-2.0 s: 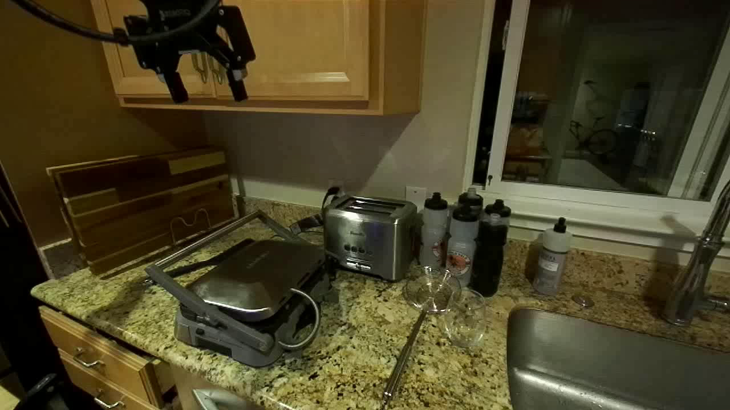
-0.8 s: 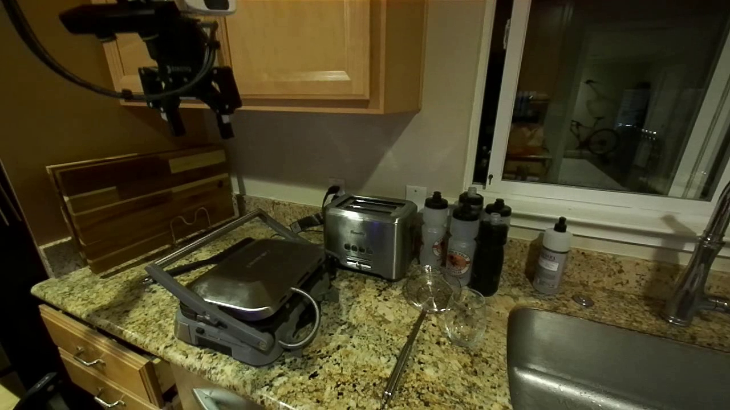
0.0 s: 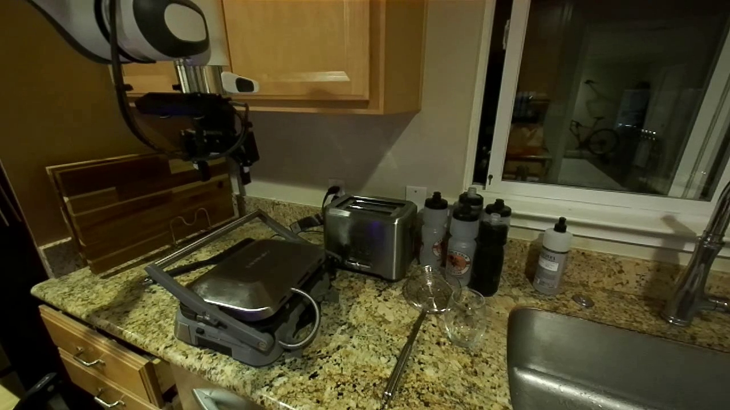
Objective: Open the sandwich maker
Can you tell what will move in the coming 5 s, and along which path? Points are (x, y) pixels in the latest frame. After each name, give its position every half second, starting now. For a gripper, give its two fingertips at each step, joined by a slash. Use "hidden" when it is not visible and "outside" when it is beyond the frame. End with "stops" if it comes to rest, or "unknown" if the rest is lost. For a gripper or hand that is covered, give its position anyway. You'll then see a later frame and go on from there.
gripper: (246, 183)/(210, 180) (245, 185)/(209, 182) (223, 205)/(189, 199) (208, 232)/(177, 224) (211, 246)/(183, 237) (209, 255)/(185, 248) (210, 256)/(199, 253) (209, 254)/(206, 254) (211, 246)/(208, 245) (227, 223)/(224, 222) (242, 213)/(239, 212)

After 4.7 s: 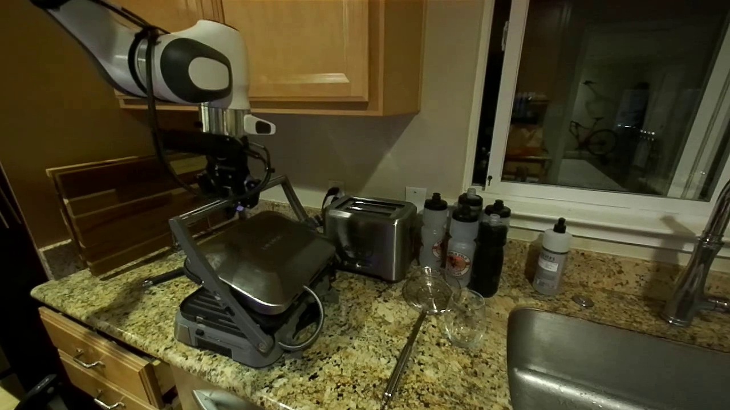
stainless steel sandwich maker: (253, 280) (255, 279) (256, 278) (259, 277) (264, 276) (271, 278) (278, 281) (281, 282) stops
gripper: (233, 218)/(231, 217) (243, 212)/(240, 211) (243, 212)/(241, 211) (248, 211)/(245, 211) (282, 210)/(279, 209) (312, 228)/(309, 227) (343, 252)/(340, 251) (356, 261)/(345, 260) (378, 244)/(342, 245) (384, 209)/(335, 214) (360, 173)/(309, 177)

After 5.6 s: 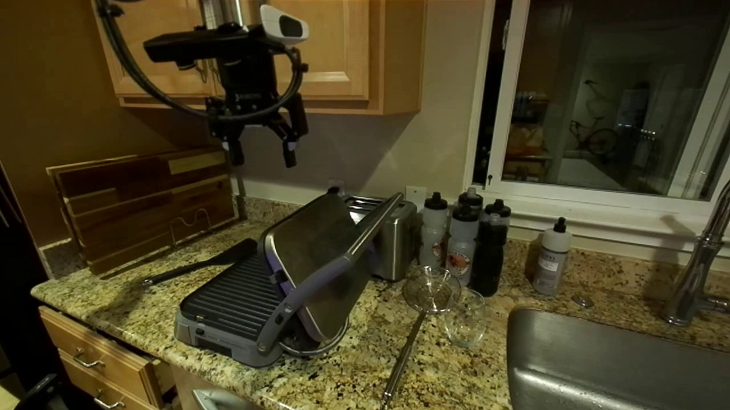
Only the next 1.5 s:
gripper: (291, 166)/(243, 165) (243, 181)/(201, 177) stops

